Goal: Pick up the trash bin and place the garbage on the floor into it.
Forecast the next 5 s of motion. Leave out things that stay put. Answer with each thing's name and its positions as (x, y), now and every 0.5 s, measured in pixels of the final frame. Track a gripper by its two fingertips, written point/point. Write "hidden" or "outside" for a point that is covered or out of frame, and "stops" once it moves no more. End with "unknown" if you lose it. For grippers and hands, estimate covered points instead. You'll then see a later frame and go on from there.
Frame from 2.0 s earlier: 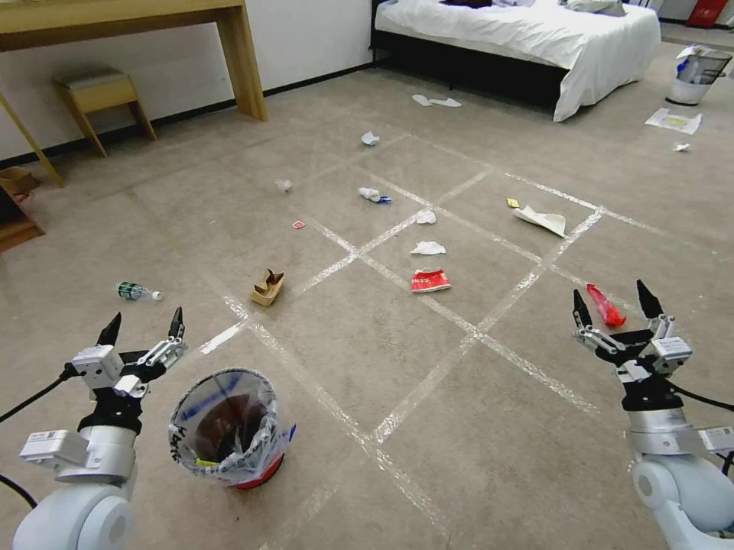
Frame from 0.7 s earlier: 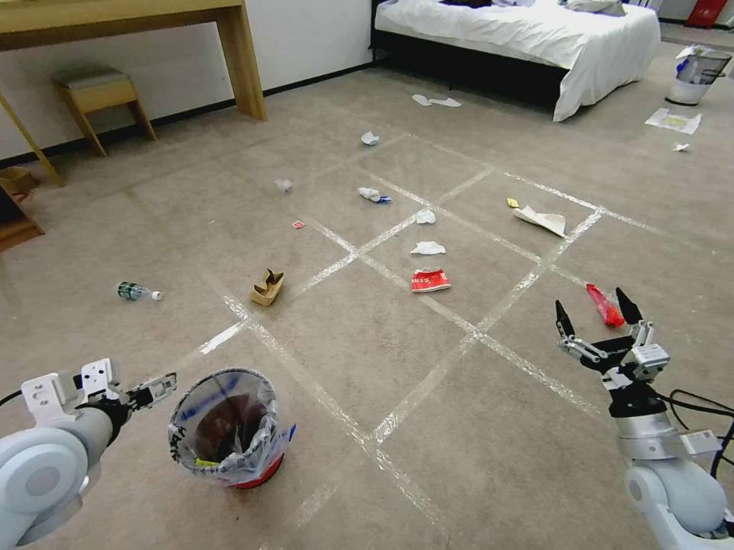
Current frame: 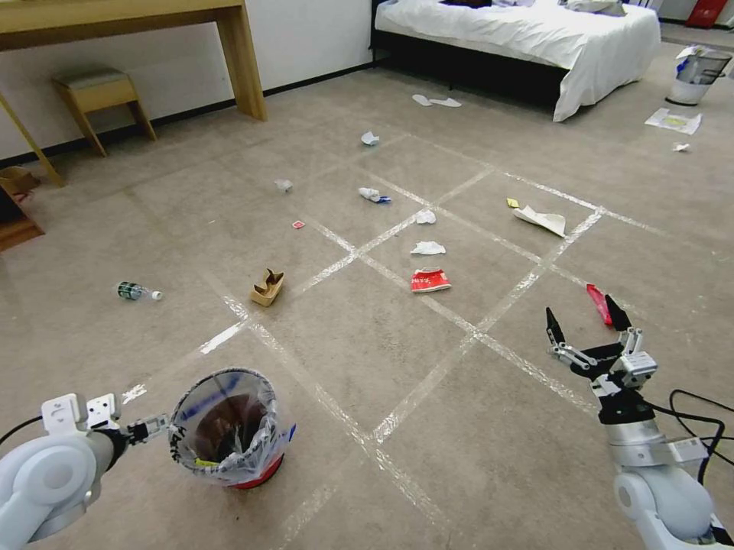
trash bin with plastic liner: (229, 429) (229, 429) (229, 429) (229, 429) (232, 428) (235, 427) (237, 429) (237, 438) (232, 426) (214, 411) (211, 408)
robot's left gripper: (115, 440)/(170, 420) (148, 442)/(198, 422) (146, 448)/(194, 426) (169, 446)/(213, 424) (176, 452)/(213, 433) (184, 445)/(197, 439) (194, 445)/(195, 445) (195, 452)/(195, 452) (187, 442)/(188, 442) (166, 432)/(167, 432) (165, 429)/(165, 428)
robot's right gripper: (610, 299)/(551, 312) (609, 302)/(549, 315) (611, 307)/(551, 319) (617, 307)/(555, 320) (608, 306)/(548, 319) (602, 308)/(542, 320) (604, 307)/(543, 320) (604, 307)/(544, 319) (621, 313)/(558, 318) (631, 328)/(566, 330) (612, 332)/(548, 335)

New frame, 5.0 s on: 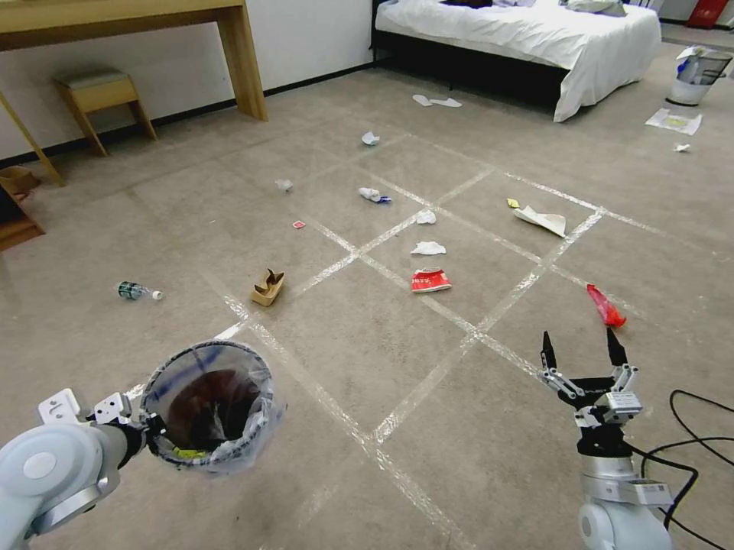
trash bin with plastic liner: (211, 408) (213, 409) (215, 411) (216, 412) (216, 412) (217, 413) (216, 413) (228, 412) (231, 412) (230, 417) (227, 420)
crushed red paper cup: (430, 281) (429, 283) (432, 298) (436, 316) (441, 338) (445, 368) (453, 401) stops
robot's left gripper: (165, 429)/(165, 428) (167, 430)/(167, 429) (167, 434)/(168, 434) (169, 434)/(169, 434) (170, 435)/(170, 435) (171, 437)/(171, 437) (170, 438)/(170, 437) (173, 434)/(174, 434) (187, 433)/(187, 433) (184, 436)/(185, 436) (184, 442)/(184, 442)
robot's right gripper: (612, 332)/(548, 335) (608, 335)/(546, 339) (605, 333)/(543, 337) (599, 332)/(539, 336) (602, 334)/(542, 337) (599, 332)/(540, 335) (596, 333)/(538, 336) (566, 287)/(523, 319) (543, 310)/(532, 353) (470, 328)/(475, 367) (449, 341)/(460, 377)

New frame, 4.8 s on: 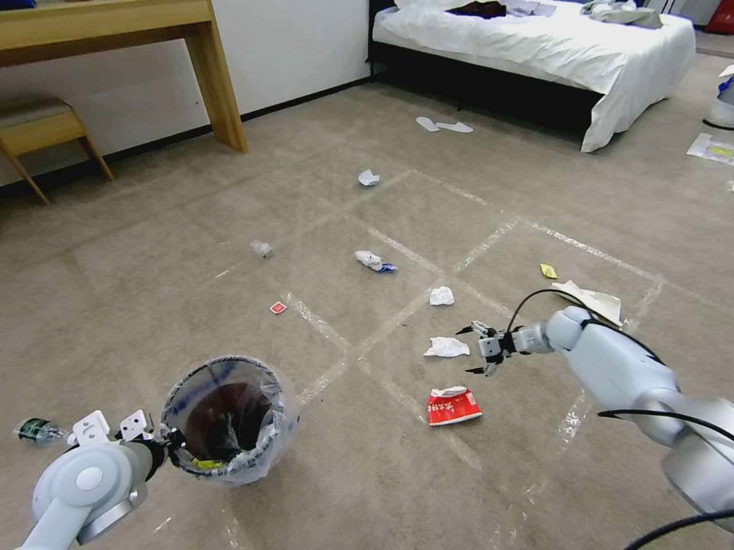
robot's right gripper: (459, 332)/(469, 369) (437, 361)/(448, 396) (458, 367)/(461, 402) (455, 377)/(453, 412) (459, 384)/(451, 416) (452, 389)/(442, 420) (462, 394)/(452, 421) (474, 399)/(463, 421) (481, 400)/(471, 418) (475, 405)/(472, 410) (470, 407)/(470, 407)

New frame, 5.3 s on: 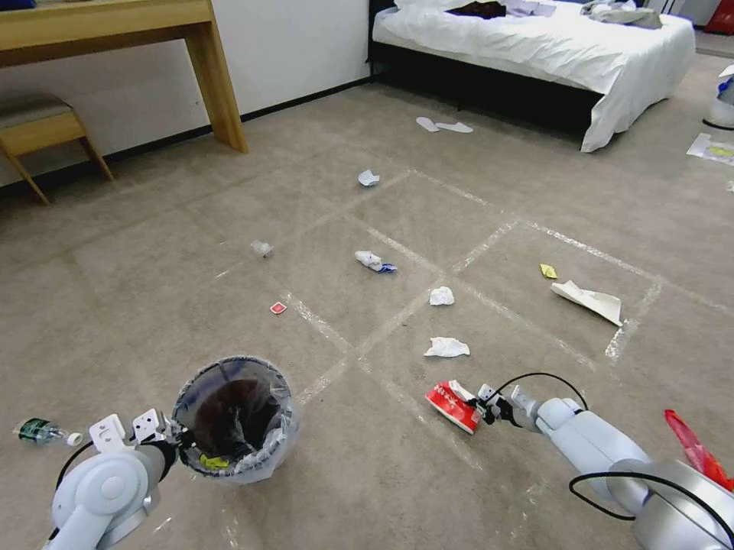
trash bin with plastic liner: (236, 419) (239, 417) (242, 414) (245, 414) (249, 413) stops
crushed red paper cup: (454, 406) (469, 318) (453, 267) (393, 272) (333, 276) (295, 294) (283, 327) (279, 364) (272, 384) (261, 387) (251, 379)
robot's left gripper: (193, 436)/(193, 436) (197, 430)/(197, 430) (199, 430)/(200, 429) (205, 427)/(205, 427) (207, 431)/(208, 431) stops
robot's right gripper: (468, 398)/(468, 398) (482, 311)/(482, 311) (500, 239)/(500, 240) (466, 204)/(466, 204) (369, 260)/(369, 260) (328, 305)/(328, 305) (313, 329)/(313, 329) (314, 364)/(314, 364) (307, 379)/(307, 379) (293, 381)/(293, 382) (284, 371)/(284, 372)

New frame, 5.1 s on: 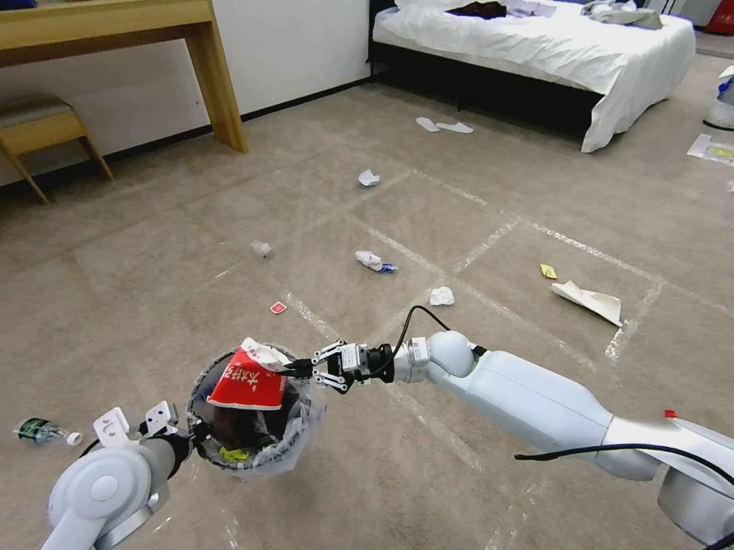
trash bin with plastic liner: (253, 410) (253, 407) (252, 405) (250, 404) (251, 403) (251, 404) (237, 400) stops
crushed red paper cup: (249, 377) (256, 406) (258, 418) (256, 418) (258, 418) (257, 420) (244, 417) stops
robot's left gripper: (212, 428)/(212, 428) (213, 426)/(213, 426) (211, 426)/(211, 426) (211, 423)/(211, 423) (210, 427)/(210, 427) (211, 427)/(211, 427) (196, 429)/(196, 429) stops
robot's right gripper: (284, 367)/(284, 372) (292, 354)/(293, 392) (324, 282)/(313, 337) (471, 202)/(430, 231) (589, 238)/(534, 246) (605, 308)/(544, 308) (602, 324)/(541, 325) (587, 332)/(527, 335) (582, 334)/(522, 338) (573, 336)/(515, 340) (571, 334)/(513, 338)

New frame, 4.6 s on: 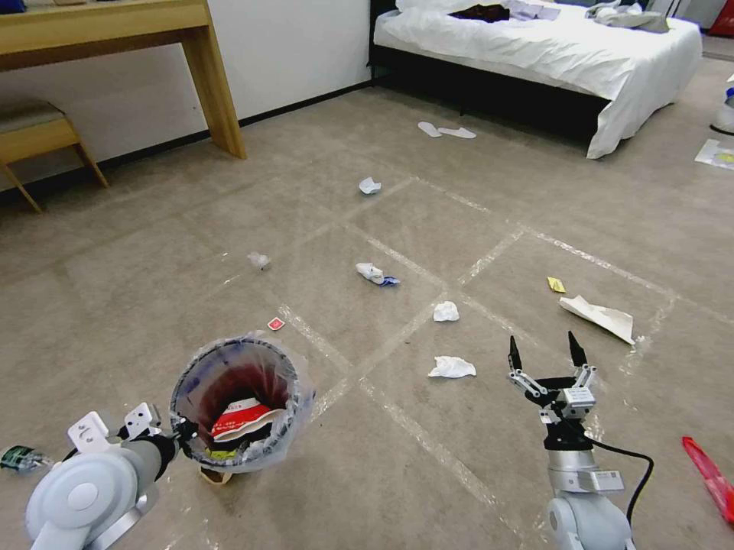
robot's right gripper: (572, 335)/(514, 339) (570, 334)/(512, 338) (571, 334)/(514, 337) (571, 334)/(514, 337) (568, 335)/(512, 338) (579, 329)/(522, 331) (574, 293)/(525, 318) (533, 353)/(530, 399) (488, 397)/(504, 439) (482, 438)/(509, 478) (482, 451)/(508, 492)

